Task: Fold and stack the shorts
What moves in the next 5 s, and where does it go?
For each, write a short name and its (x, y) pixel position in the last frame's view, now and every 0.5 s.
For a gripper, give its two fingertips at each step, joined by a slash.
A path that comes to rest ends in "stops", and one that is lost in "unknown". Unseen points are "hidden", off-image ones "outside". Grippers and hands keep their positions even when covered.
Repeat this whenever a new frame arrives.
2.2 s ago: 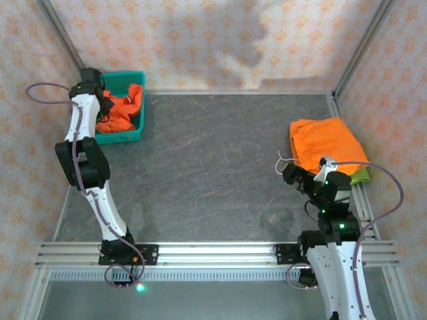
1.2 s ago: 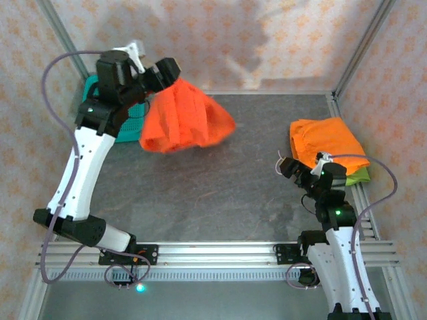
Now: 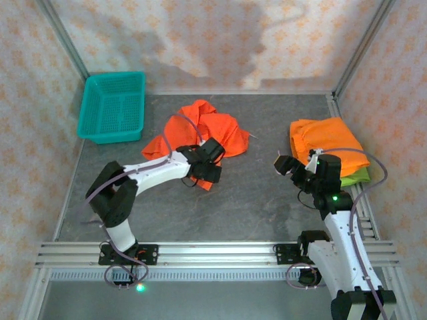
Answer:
red-orange drawstring shorts: (196, 141) (196, 139) (194, 140) (189, 142) (186, 143) (186, 143) (195, 136) (210, 123) (214, 128) (215, 138) (199, 81)
robot's left gripper: (197, 170)/(214, 175) (204, 174)/(204, 174) (164, 139)/(164, 139) (138, 171)/(138, 171) (134, 174)/(134, 174) (136, 176)/(136, 176) (135, 174)/(135, 174) (112, 124)/(112, 124) (115, 109)/(115, 109) (148, 98)/(148, 98) (113, 49)/(113, 49)
robot's right gripper: (277, 161)/(293, 173) (278, 162)/(293, 174) (269, 162)/(285, 171) (251, 144)/(267, 153) (239, 137)/(252, 145) (236, 137)/(245, 142) (243, 136)/(243, 136) (274, 80)/(274, 80) (282, 91)/(282, 91) (261, 100)/(261, 100) (271, 48)/(271, 48)

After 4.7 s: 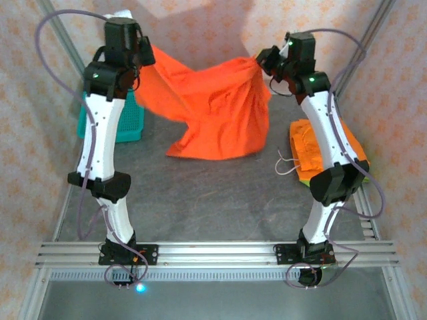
red-orange drawstring shorts: (208, 103) (205, 107) (212, 150) (210, 161) (209, 163) (210, 162) (213, 161) stops
robot's left gripper: (136, 46)/(136, 46) (118, 96)/(118, 96) (151, 174)/(151, 174) (127, 169)/(147, 162) (150, 173)/(173, 167) (152, 188)/(173, 179) (135, 176)/(157, 164) (142, 178)/(161, 168) (146, 173)/(164, 165) (154, 168)/(156, 167) (170, 156)/(170, 156)
robot's right gripper: (258, 57)/(258, 57) (276, 95)/(276, 95) (270, 167)/(272, 168) (257, 193)/(268, 199) (245, 152)/(263, 162) (250, 137)/(266, 149) (251, 125)/(268, 136) (251, 134)/(270, 139) (258, 153)/(278, 158) (259, 157)/(279, 162) (260, 162)/(280, 168)

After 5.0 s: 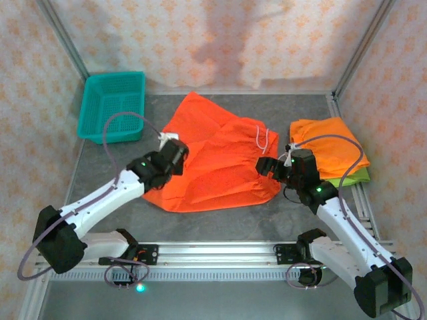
red-orange drawstring shorts: (213, 159) (216, 159) (216, 161) (216, 161) (216, 161) (213, 160) (209, 159) (209, 159) (209, 159) (219, 154) (222, 153)
robot's left gripper: (171, 157)/(171, 157) (170, 166)/(195, 175) (160, 173)/(182, 170) (166, 190)/(180, 183) (173, 187)/(179, 184) (157, 151)/(157, 151) (153, 134)/(163, 128) (147, 157)/(165, 146) (153, 185)/(169, 172) (150, 167)/(166, 155) (160, 154)/(169, 148)
robot's right gripper: (260, 162)/(280, 168) (260, 164)/(280, 170) (259, 165)/(279, 171) (259, 167)/(278, 173) (259, 168)/(278, 175) (260, 170)/(279, 177) (261, 169)/(281, 177) (257, 142)/(276, 152) (245, 128)/(261, 140) (254, 123)/(271, 133) (253, 124)/(271, 133)

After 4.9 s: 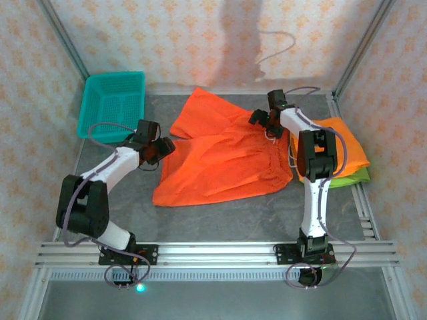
robot's left gripper: (160, 155)/(170, 148) (164, 151)/(172, 147) (169, 147)/(169, 147) (162, 140)/(162, 140) (158, 138)/(162, 135) (150, 141)/(167, 130) (140, 203)/(156, 187) (146, 209)/(154, 199) (148, 206)/(155, 200) (152, 201)/(153, 200) (153, 174)/(153, 174)
robot's right gripper: (253, 123)/(271, 133) (253, 125)/(271, 135) (253, 126)/(271, 136) (253, 127)/(271, 136) (253, 127)/(271, 136) (258, 108)/(276, 120) (272, 138)/(290, 150) (275, 150)/(293, 162) (275, 154)/(293, 167) (274, 160)/(292, 173) (276, 174)/(293, 187)

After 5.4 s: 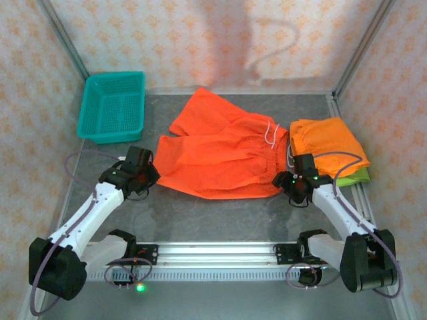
red-orange drawstring shorts: (218, 149) (213, 137) (209, 125) (209, 126) (207, 125) (202, 133) (197, 140) (195, 151) (196, 162) (196, 162) (197, 149)
robot's left gripper: (152, 177)/(152, 177) (152, 179)/(152, 179) (130, 128)/(130, 128) (120, 107)/(120, 107) (122, 86)/(122, 86) (90, 40)/(90, 40) (110, 107)/(110, 107) (116, 126)/(116, 126) (122, 142)/(122, 142) (127, 135)/(127, 135) (135, 117)/(135, 117)
robot's right gripper: (277, 183)/(289, 193) (281, 180)/(285, 183) (289, 126)/(289, 126) (290, 116)/(290, 116) (281, 107)/(281, 107) (275, 51)/(275, 51) (276, 108)/(276, 108) (280, 140)/(280, 140) (267, 184)/(267, 184) (271, 179)/(271, 179) (275, 162)/(275, 162)

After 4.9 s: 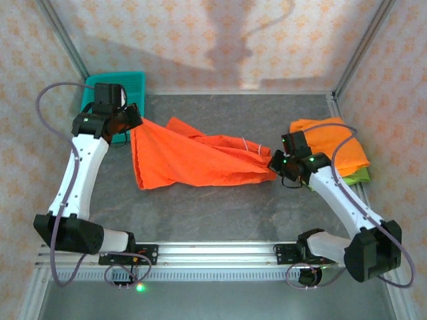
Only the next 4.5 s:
red-orange drawstring shorts: (197, 158) (199, 92) (199, 91) (198, 123) (196, 152) (200, 156) (204, 160) (206, 159) (208, 159) (211, 159)
robot's left gripper: (133, 117)/(133, 117) (120, 48)/(120, 48) (70, 27)/(70, 27) (134, 121)/(134, 121) (123, 119)/(123, 119) (131, 133)/(131, 133) (142, 116)/(142, 116) (148, 104)/(158, 103) (147, 114)/(170, 107) (160, 170)/(179, 160)
robot's right gripper: (275, 166)/(275, 166) (273, 80)/(273, 80) (285, 48)/(285, 48) (280, 138)/(280, 138) (278, 151)/(278, 151) (273, 177)/(273, 177) (280, 168)/(281, 168) (280, 150)/(288, 156) (265, 135)/(277, 147) (250, 142)/(263, 153)

